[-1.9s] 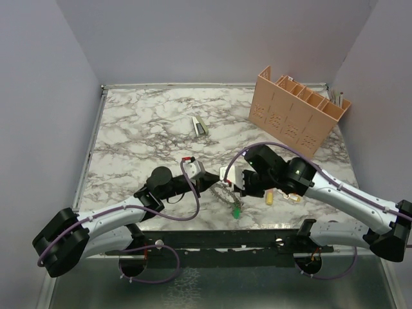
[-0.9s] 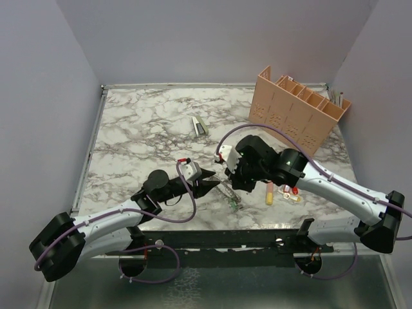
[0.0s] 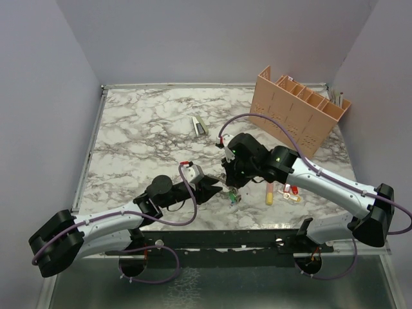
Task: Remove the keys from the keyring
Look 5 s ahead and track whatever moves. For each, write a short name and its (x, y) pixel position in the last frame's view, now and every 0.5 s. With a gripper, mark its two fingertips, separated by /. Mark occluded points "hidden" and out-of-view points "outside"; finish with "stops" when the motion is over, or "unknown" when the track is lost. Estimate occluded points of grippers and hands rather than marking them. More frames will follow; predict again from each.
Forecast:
large metal keyring: (228, 185) (223, 181) (216, 187) (215, 184) (214, 180) (217, 180) (219, 180) (222, 180) (226, 180) (224, 181) (221, 183)
key with green tag: (232, 198) (228, 194) hidden hidden (218, 197) (215, 200) (215, 200) (218, 199) (227, 198) (221, 199) (214, 200)
key with blue tag: (234, 201) hidden (217, 203) (218, 201) (220, 199) (215, 202) (216, 203) (224, 203) (232, 200) (229, 200) (226, 200)
key with black tag: (238, 198) hidden (216, 204) (218, 202) (220, 201) (219, 206) (219, 209) (222, 208) (233, 201) stops
robot's left gripper: (219, 181)/(222, 187) (218, 179)/(221, 183) (211, 173)/(216, 177) (209, 175)/(213, 178) (214, 181)/(214, 181) (215, 182)/(215, 182) (217, 184)/(217, 184) (215, 188)/(216, 189) (211, 184)/(216, 189) (208, 184)/(213, 188) (204, 186)/(209, 188)
robot's right gripper: (228, 183)/(228, 183) (224, 184)/(224, 184) (221, 185)/(221, 185) (218, 186)/(218, 186) (221, 185)/(221, 185) (224, 185)/(224, 184) (226, 185)/(226, 184) (225, 188)/(226, 187) (224, 188)/(225, 188) (221, 192)/(221, 192) (214, 193)/(214, 193)

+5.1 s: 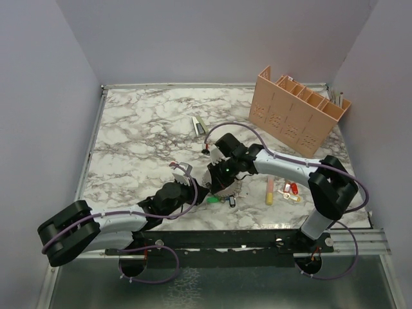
key with green tag: (213, 200) (212, 199) (212, 198) (211, 198) (211, 197) (211, 196) (212, 196) (213, 196) (215, 198) (216, 199) (221, 196)
robot's left gripper: (204, 187)/(209, 189) (200, 188)/(205, 189) (201, 187)/(206, 188) (204, 182)/(205, 182) (203, 182)/(203, 182) (201, 181)/(205, 184) (207, 179)/(210, 181) (208, 177)/(208, 177) (211, 180)/(211, 180) (211, 180)/(212, 182) (211, 180)/(216, 186)
robot's right gripper: (213, 192)/(213, 192) (211, 194)/(211, 194) (211, 195)/(211, 194) (210, 194)/(211, 193) (211, 186)/(211, 186) (212, 185)/(212, 184) (212, 185)/(212, 185) (217, 183)/(217, 183) (218, 182)/(218, 182) (221, 185)/(221, 185) (221, 184)/(221, 184)

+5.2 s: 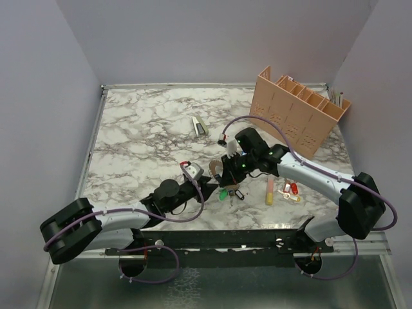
key with green tag: (223, 194) (223, 194) (225, 196) (225, 197) (224, 196) (229, 194) (232, 193) (231, 193) stops
key with black tag: (239, 194) (238, 194) (239, 195) (239, 195) (239, 195) (244, 191) (247, 189) (245, 189) (244, 190) stops
robot's left gripper: (212, 178)/(218, 184) (217, 179)/(217, 179) (217, 184)/(217, 184) (218, 185)/(218, 185) (215, 182)/(215, 182) (212, 180)/(213, 180) (217, 182)/(222, 188) (219, 182)/(222, 185) stops
robot's right gripper: (221, 185)/(221, 185) (222, 184)/(222, 184) (225, 184)/(225, 184) (226, 187)/(226, 187) stops

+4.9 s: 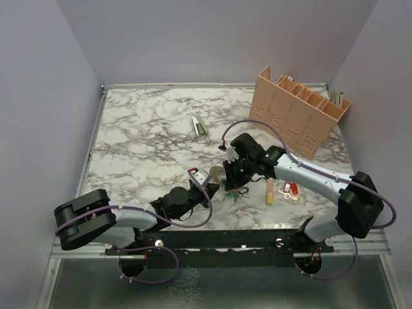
large metal keyring: (224, 178) (223, 178) (225, 177) (228, 177) (229, 178) (228, 183) (227, 193) (225, 202) (224, 206) stops
key with green tag: (229, 195) (226, 196) (227, 196) (233, 196) (238, 194) (241, 191) hidden hidden hidden (245, 203) (243, 204)
key with blue tag: hidden hidden hidden hidden (236, 191) hidden hidden (245, 154) stops
key with black tag: (243, 191) (241, 193) (240, 194) (242, 194) (244, 192) hidden hidden hidden hidden (248, 151) (248, 151)
robot's left gripper: (219, 185)/(219, 185) (217, 183)/(217, 183) (217, 183)/(217, 183) (212, 175)/(221, 183) (209, 168)/(219, 182) (214, 171)/(222, 187) (218, 177)/(224, 194) (224, 187)/(226, 201) (226, 191)/(227, 205) (224, 189)/(225, 203) (227, 182)/(227, 195)
robot's right gripper: (227, 189)/(227, 189) (227, 189)/(228, 189) (227, 187)/(227, 187) (231, 188)/(232, 188) (238, 178)/(238, 178) (241, 175)/(241, 174) (239, 185)/(239, 184) (236, 194)/(236, 193) (237, 197)/(237, 196) (239, 194)/(239, 193) (237, 191)/(237, 190)

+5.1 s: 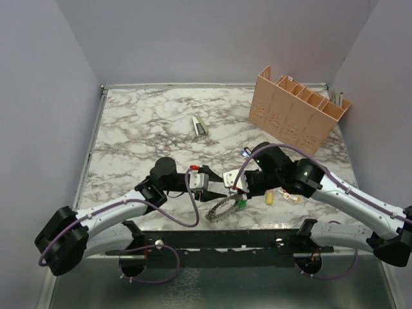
large metal keyring: (223, 209) (221, 209) (222, 209) (221, 203) (222, 197) (224, 198) (224, 191) (225, 191) (215, 189) (204, 188) (202, 191)
key with green tag: (242, 205) (236, 197) (236, 197) hidden hidden hidden hidden hidden hidden hidden hidden
robot's left gripper: (228, 182)/(227, 195) (229, 189)/(227, 199) (229, 195)/(229, 195) (228, 188)/(228, 188) (227, 177)/(227, 177) (227, 176)/(227, 176) (222, 173)/(222, 173) (218, 173)/(218, 173) (206, 172)/(206, 172) (198, 172)/(198, 172) (196, 174)/(196, 174)
robot's right gripper: (237, 191)/(237, 190) (235, 191)/(235, 190) (234, 191)/(234, 190) (239, 190)/(239, 189) (238, 183)/(238, 183) (235, 177)/(235, 176) (235, 175)/(235, 174) (238, 171)/(238, 170) (240, 164)/(241, 163) (246, 164)/(246, 163) (244, 165)/(256, 158)

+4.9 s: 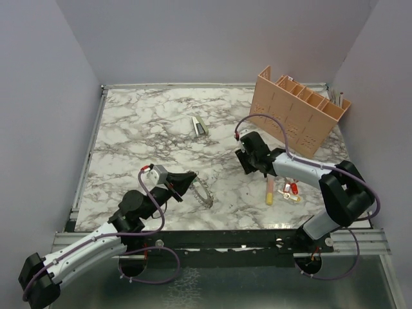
large metal keyring: (201, 190) (205, 194) (209, 196) (212, 196) (216, 197) (218, 201) (219, 204) (220, 204) (220, 204) (215, 198) (211, 192)
key with blue tag: hidden hidden (247, 164) (246, 160) (245, 155) (245, 154) (245, 154) (245, 154) hidden hidden (245, 154)
robot's left gripper: (196, 173)/(196, 173) (199, 177)/(199, 177) (209, 179)/(209, 179) (228, 180)/(228, 180) (221, 181)/(221, 181) (221, 184)/(221, 184) (221, 185)/(221, 185) (221, 185)/(221, 185) (221, 185)/(221, 185) (219, 183)/(219, 183) (214, 178)/(214, 179)
robot's right gripper: (246, 167)/(255, 161) (236, 160)/(252, 153) (234, 169)/(248, 159) (234, 175)/(245, 162) (229, 181)/(237, 167) (224, 185)/(228, 173) (222, 187)/(225, 176) (219, 189)/(221, 180) (218, 184)/(219, 183) (223, 177)/(223, 177) (226, 175)/(227, 174)

